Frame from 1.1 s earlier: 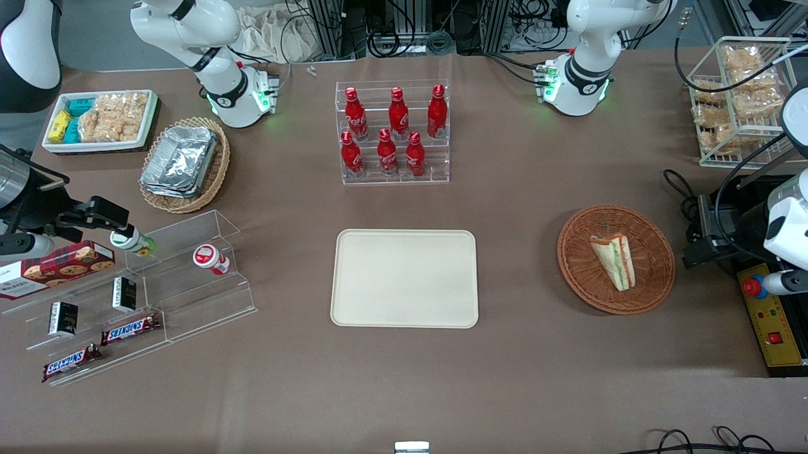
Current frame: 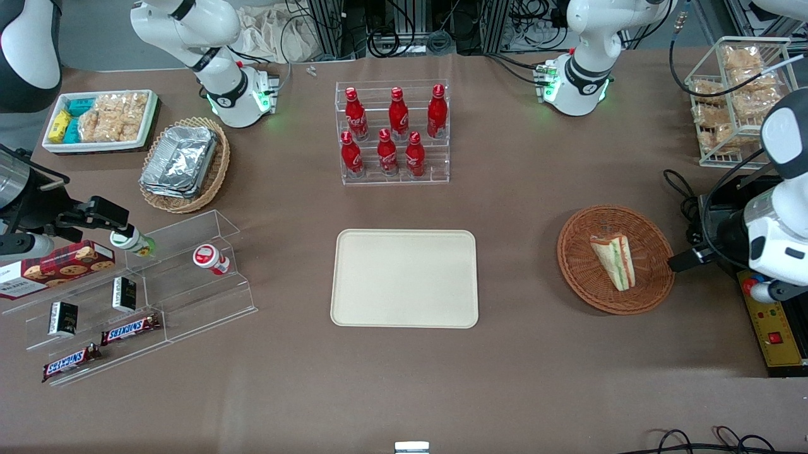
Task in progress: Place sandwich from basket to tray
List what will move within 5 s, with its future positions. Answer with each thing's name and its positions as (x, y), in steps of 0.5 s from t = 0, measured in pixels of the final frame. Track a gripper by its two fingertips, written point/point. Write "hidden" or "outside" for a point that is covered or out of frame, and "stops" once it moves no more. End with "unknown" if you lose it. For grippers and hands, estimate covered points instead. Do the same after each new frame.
wrapped triangular sandwich: (614, 261) (614, 261) (614, 261) (614, 261) (614, 261) (619, 265) (624, 270) (585, 268) (545, 266) hidden hidden
gripper: (673, 269)/(712, 252) (655, 278)/(687, 256) (633, 286)/(660, 261) (611, 279)/(637, 257) (605, 269)/(630, 248) (606, 265)/(624, 250) (621, 270)/(628, 263) (637, 261)/(642, 257) (543, 262)/(549, 260) (467, 274)/(473, 272) (452, 267)/(459, 266)

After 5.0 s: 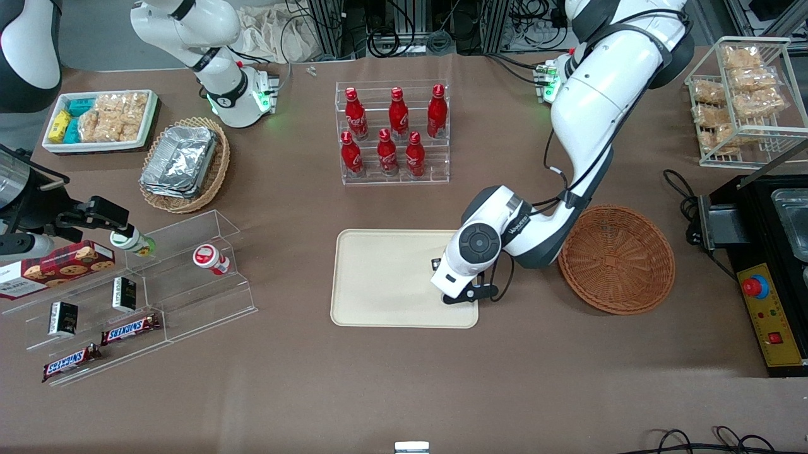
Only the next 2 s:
gripper: (452, 267)/(459, 266) (450, 279)/(480, 272) (524, 271)/(565, 254) (601, 253)/(643, 232) (654, 243)/(700, 224)

